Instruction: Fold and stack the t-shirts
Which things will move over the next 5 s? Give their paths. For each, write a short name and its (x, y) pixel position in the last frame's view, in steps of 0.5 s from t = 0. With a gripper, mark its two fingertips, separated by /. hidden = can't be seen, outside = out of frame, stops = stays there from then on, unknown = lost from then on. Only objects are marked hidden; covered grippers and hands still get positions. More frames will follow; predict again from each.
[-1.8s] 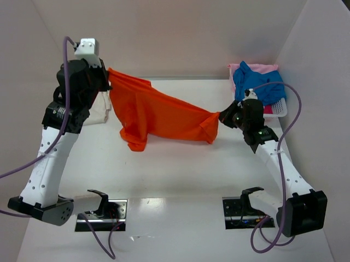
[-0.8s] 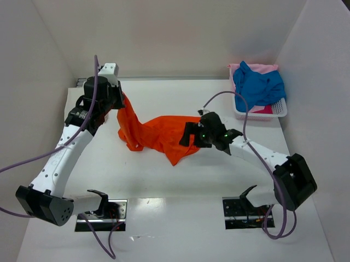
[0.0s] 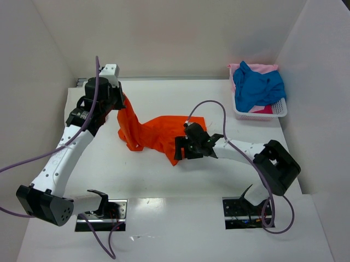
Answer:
orange t-shirt: (161, 133) (161, 133) (161, 133) (153, 121) (139, 99) (129, 86) (143, 96) (144, 100) (144, 117) (155, 137) (156, 137)
robot's left gripper: (124, 97)/(124, 97) (124, 97)/(124, 97) (124, 98)/(124, 98) (123, 98)/(123, 98) (95, 54)/(95, 54) (34, 29)/(34, 29) (48, 33)/(48, 33) (18, 59)/(18, 59) (25, 78)/(25, 78) (93, 87)/(93, 87) (99, 84)/(99, 84)
robot's right gripper: (175, 158)/(188, 157) (175, 156)/(182, 156) (176, 157)/(180, 157) (176, 144)/(176, 144) (190, 87)/(190, 87) (246, 57)/(246, 57) (252, 60)/(252, 60) (269, 68)/(269, 68) (255, 78)/(255, 78) (226, 97)/(226, 97) (215, 105)/(215, 105)

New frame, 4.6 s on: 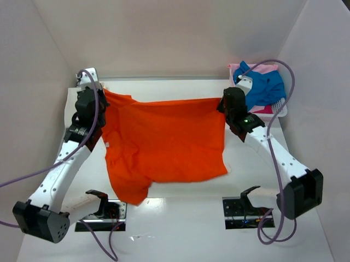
orange t-shirt: (159, 142) (155, 136) (164, 123) (165, 121) (163, 128) (162, 132) (162, 134) (162, 134) (162, 134) (162, 134) (159, 132)
robot's left gripper: (96, 90)/(96, 90) (103, 84)/(103, 84) (112, 70)/(112, 70) (114, 73)/(114, 73) (113, 93)/(113, 93) (118, 112)/(118, 112) (114, 124)/(123, 122) (112, 106)/(126, 102) (119, 120)/(131, 116) (120, 116)/(128, 113) (118, 110)/(118, 110)
robot's right gripper: (223, 101)/(223, 101) (214, 104)/(214, 104) (225, 86)/(225, 86) (221, 89)/(221, 89) (221, 101)/(221, 101) (221, 107)/(221, 107) (217, 110)/(225, 112) (215, 100)/(225, 103) (211, 105)/(219, 107) stops

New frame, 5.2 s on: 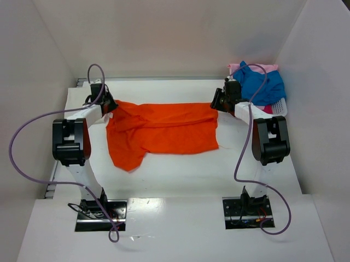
orange t-shirt: (157, 130) (153, 128) (153, 128) (153, 128) (154, 128) (156, 128) (159, 127) (165, 127) (167, 126) stops
robot's left gripper: (115, 105)/(115, 105) (111, 92)/(113, 91) (109, 100)/(120, 96) (111, 106)/(123, 102) (108, 107)/(121, 103) (107, 108)/(121, 104) (107, 107)/(121, 103) (115, 107)/(127, 104) (137, 101)/(149, 102) (139, 107)/(150, 110) (146, 113)/(147, 113)
robot's right gripper: (211, 106)/(217, 107) (211, 106)/(216, 108) (210, 108)/(216, 109) (204, 111)/(214, 114) (205, 111)/(209, 111) (207, 111)/(207, 111) (219, 111)/(219, 111) (208, 103)/(221, 104) (197, 96)/(211, 98) (194, 100)/(208, 103) (194, 102)/(208, 105)

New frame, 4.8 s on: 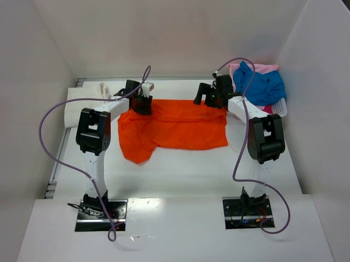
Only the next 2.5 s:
robot's left gripper: (145, 112)/(150, 113) (145, 115)/(145, 115) (135, 113)/(149, 115) (126, 125)/(141, 121) (127, 152)/(143, 144) (120, 160)/(133, 149)
robot's right gripper: (194, 102)/(208, 105) (194, 104)/(208, 107) (196, 107)/(210, 110) (209, 114)/(224, 120) (211, 124)/(226, 132) (210, 127)/(225, 136)

